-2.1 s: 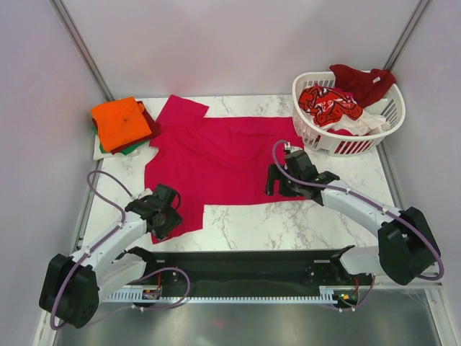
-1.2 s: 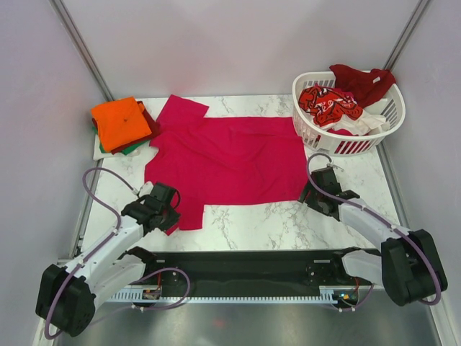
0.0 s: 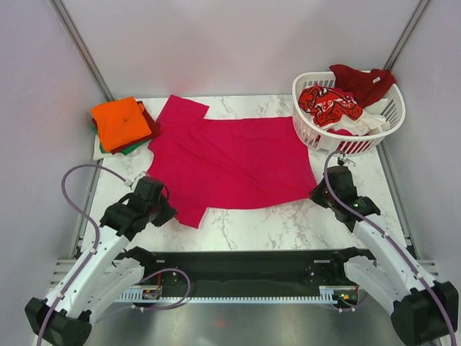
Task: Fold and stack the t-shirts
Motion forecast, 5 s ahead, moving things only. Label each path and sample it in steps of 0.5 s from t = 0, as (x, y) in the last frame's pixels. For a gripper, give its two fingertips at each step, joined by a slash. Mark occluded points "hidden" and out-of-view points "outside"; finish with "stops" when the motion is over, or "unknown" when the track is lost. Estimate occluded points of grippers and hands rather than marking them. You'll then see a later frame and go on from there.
crimson t-shirt: (223, 164) (226, 175) (226, 176) (227, 168) (226, 161) (226, 161) (226, 160) (226, 160) (228, 161) stops
robot's left gripper: (176, 212)/(176, 212) (167, 230)/(167, 230) (165, 219)/(166, 219) (178, 169)/(178, 169) (174, 148)/(174, 148) (168, 146)/(185, 145) (145, 177)/(165, 172) (148, 199)/(165, 192) (143, 200)/(160, 193) (142, 199)/(159, 193) (152, 189)/(152, 189)
robot's right gripper: (311, 193)/(311, 193) (314, 210)/(314, 210) (312, 207)/(312, 207) (306, 181)/(306, 181) (310, 169)/(310, 169) (298, 158)/(318, 166) (306, 173)/(327, 182) (305, 190)/(319, 197) (317, 194)/(317, 194) stops

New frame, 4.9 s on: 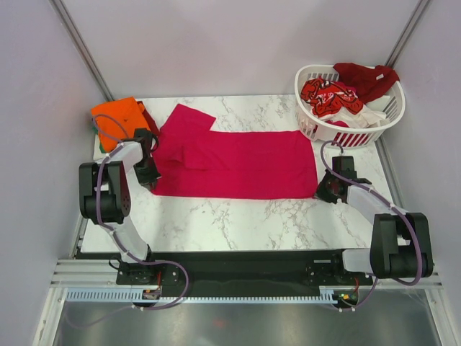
crimson t-shirt: (230, 161) (233, 165) (238, 186) stops
robot's left gripper: (152, 189)/(152, 189) (159, 191)/(159, 191) (160, 224)/(178, 212) (166, 207)/(179, 201) (171, 193)/(176, 191) (155, 189)/(160, 187) (155, 188)/(160, 186) (155, 189)/(160, 187) (158, 190)/(169, 187) (186, 186)/(199, 185) (197, 184)/(204, 185)
robot's right gripper: (315, 195)/(315, 195) (321, 189)/(321, 189) (330, 198)/(335, 202) (299, 178)/(308, 183) (207, 195)/(217, 188) (191, 204)/(201, 196) (198, 196)/(201, 194) (207, 183)/(207, 183) (217, 163)/(234, 151) (267, 159)/(291, 155) (268, 179)/(292, 175)

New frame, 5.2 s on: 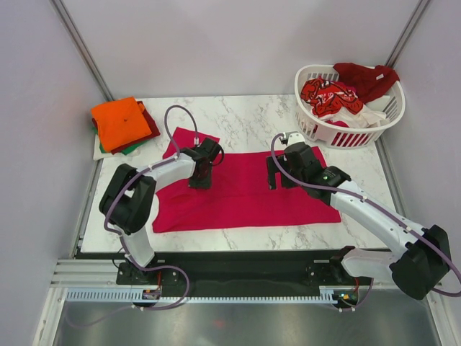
robot's left gripper: (197, 187)/(204, 188) (198, 187)/(198, 187) (192, 172)/(192, 172) (160, 160)/(180, 164) (174, 127)/(192, 127) (174, 129)/(187, 126) (181, 131)/(183, 131) (180, 135)/(180, 135) (171, 133)/(171, 133) (175, 139)/(175, 139) (176, 139)/(176, 139)
robot's right gripper: (268, 179)/(292, 175) (268, 179)/(292, 175) (268, 180)/(292, 175) (268, 182)/(291, 177) (268, 183)/(291, 178) (268, 185)/(291, 180) (268, 187)/(291, 182) (272, 181)/(296, 178) (306, 158)/(324, 163) (312, 146)/(324, 152) (311, 144)/(320, 149)

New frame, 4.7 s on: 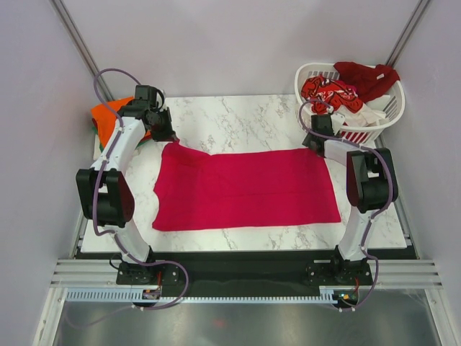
robot's left gripper: (176, 139)/(176, 139) (176, 139)/(176, 139) (176, 140)/(176, 140) (171, 140)/(171, 140) (171, 140)/(171, 140) (171, 140)/(171, 140) (171, 140)/(171, 140) (171, 140)/(171, 140) (172, 137)/(172, 137) (166, 129)/(166, 129) (162, 150)/(162, 150)
robot's right gripper: (311, 143)/(322, 150) (308, 150)/(318, 155) (297, 160)/(308, 164) (278, 178)/(291, 181) (286, 148)/(299, 150) (285, 152)/(296, 153) (288, 154)/(293, 154) (292, 152)/(292, 152) (305, 144)/(305, 144) (319, 142)/(319, 142) (322, 151)/(322, 151)

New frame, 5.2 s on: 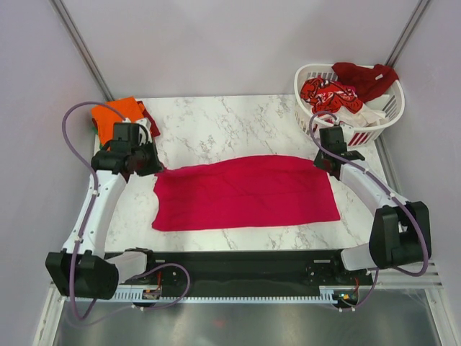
crimson t-shirt: (248, 195) (248, 201) (247, 202) (247, 203) (247, 203) (244, 199) (232, 194) (225, 195) (228, 195) (228, 195) (230, 191)
robot's left gripper: (162, 168)/(162, 168) (161, 186)/(161, 186) (161, 193)/(161, 193) (167, 197)/(167, 197) (157, 195)/(179, 189) (169, 197)/(182, 193) (190, 150)/(199, 147) (236, 122)/(253, 120) (165, 72)/(190, 67) (165, 185)/(187, 183) (167, 190)/(189, 189)
robot's right gripper: (322, 163)/(322, 163) (327, 179)/(327, 179) (329, 189)/(329, 189) (320, 186)/(341, 198) (315, 176)/(337, 187) (291, 186)/(312, 193) (270, 195)/(289, 200) (223, 223)/(246, 216) (234, 137)/(257, 136) (235, 123)/(249, 125) (234, 130)/(234, 130)

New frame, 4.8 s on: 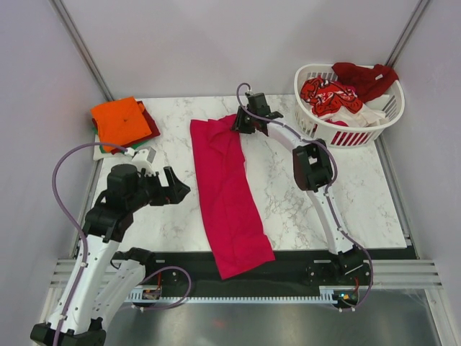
crimson t-shirt: (228, 195) (235, 182) (238, 178) (238, 178) (238, 178) (238, 178) (238, 178) (238, 179) (239, 179) (239, 169) (239, 157)
robot's left gripper: (167, 189)/(189, 188) (167, 188)/(188, 188) (167, 188)/(188, 187) (184, 204)/(204, 200) (197, 232)/(214, 228) (201, 240)/(215, 237) (205, 243)/(216, 241) (215, 245)/(215, 245) (218, 249)/(218, 249) (226, 218)/(226, 218) (220, 184)/(220, 184)
robot's right gripper: (232, 130)/(236, 131) (246, 119)/(246, 119) (245, 110)/(262, 114) (250, 129)/(271, 131) (262, 228)/(277, 228) (260, 244)/(268, 244) (263, 243)/(263, 243) (262, 243)/(262, 243) (274, 244)/(274, 244) (271, 212)/(271, 212) (274, 175)/(274, 175)

